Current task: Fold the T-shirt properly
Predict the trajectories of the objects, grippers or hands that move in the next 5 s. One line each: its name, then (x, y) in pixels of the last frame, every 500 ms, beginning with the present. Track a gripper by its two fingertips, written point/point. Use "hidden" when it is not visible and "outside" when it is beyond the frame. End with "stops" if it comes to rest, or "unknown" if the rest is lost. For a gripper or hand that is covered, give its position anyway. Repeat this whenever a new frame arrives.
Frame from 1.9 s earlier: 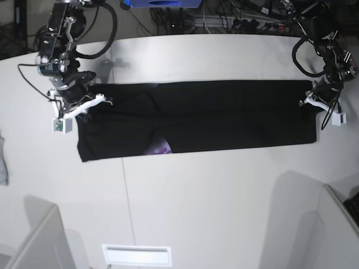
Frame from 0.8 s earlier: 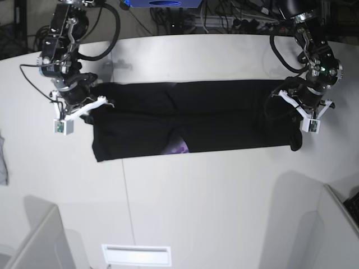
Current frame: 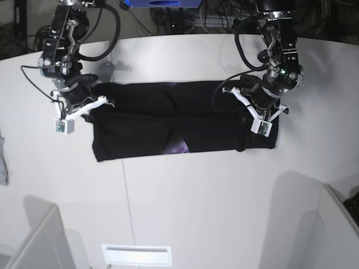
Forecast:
robot's left gripper: (239, 122)/(237, 122) (225, 127)/(222, 126) (211, 130)/(208, 129) (210, 128)/(207, 127) (212, 129)/(205, 127) (182, 135)/(162, 123) (255, 125)/(255, 125) (298, 98)/(298, 98) (296, 102)/(296, 102) (288, 108)/(288, 108) (261, 123)/(260, 123)
robot's right gripper: (93, 125)/(93, 125) (93, 125)/(93, 125) (93, 127)/(93, 127) (93, 128)/(92, 128) (93, 128)/(93, 128) (93, 127)/(93, 127) (107, 142)/(84, 135) (86, 142)/(71, 130) (109, 133)/(91, 125) (127, 132)/(110, 126) (118, 130)/(116, 129)

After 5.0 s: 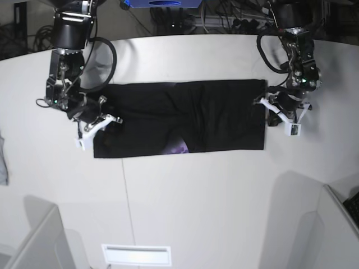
black T-shirt with sun print: (178, 118) (182, 118) (194, 119) (201, 120) (209, 121) (216, 122) (219, 121) (219, 120) stops
robot's left gripper: (264, 123)/(264, 122) (256, 126)/(256, 126) (261, 126)/(261, 126) (251, 126)/(251, 126) (251, 126)/(251, 126) (255, 124)/(255, 124) (256, 123)/(256, 123) (259, 120)/(259, 120) (312, 104)/(312, 104) (318, 98)/(318, 98) (318, 97)/(318, 97)
robot's right gripper: (118, 130)/(116, 129) (125, 136)/(123, 136) (152, 143)/(150, 143) (173, 146)/(171, 146) (196, 146)/(194, 146) (221, 138)/(219, 138) (234, 137)/(232, 138) (230, 135)/(228, 135) (232, 132)/(229, 132) (245, 131)/(225, 133) (264, 129)/(243, 134)

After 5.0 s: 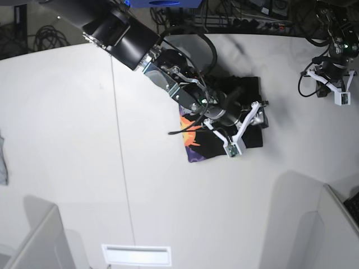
black T-shirt with sun print: (220, 118) (221, 117) (223, 117) (224, 117) (224, 117) (224, 117) (219, 115) (206, 109) (195, 101) (182, 101) (174, 101)
robot's left gripper: (318, 97)/(318, 97) (318, 98)/(318, 98) (316, 99)/(316, 99) (303, 119)/(303, 119) (283, 125)/(259, 128) (263, 122)/(244, 123) (246, 121)/(243, 121) (222, 124)/(219, 122) (206, 126)/(205, 122) (182, 126)/(181, 122) (170, 125)/(170, 121)
robot's right gripper: (264, 129)/(243, 134) (280, 115)/(259, 123) (258, 142)/(241, 148) (154, 155)/(154, 155) (125, 144)/(125, 144) (122, 136)/(122, 136) (82, 123)/(82, 123) (59, 103)/(59, 103) (52, 90)/(52, 90) (58, 86)/(58, 86) (57, 87)/(57, 87)

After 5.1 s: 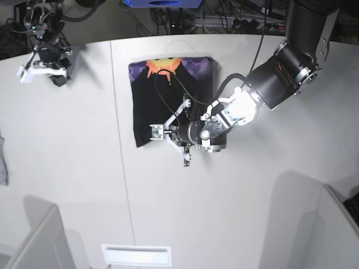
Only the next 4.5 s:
robot's left gripper: (170, 125)/(170, 121) (170, 132)/(170, 126) (154, 172)/(153, 148) (212, 162)/(211, 160) (246, 68)/(246, 68) (269, 26)/(268, 25) outside (265, 12)/(265, 12) (242, 7)/(242, 7) unknown
robot's right gripper: (57, 87)/(57, 87) (57, 87)/(57, 87) (59, 85)/(59, 85) (66, 92)/(66, 92) (61, 105)/(61, 105) (56, 67)/(56, 67) (61, 12)/(61, 11) outside (120, 1)/(120, 1) unknown

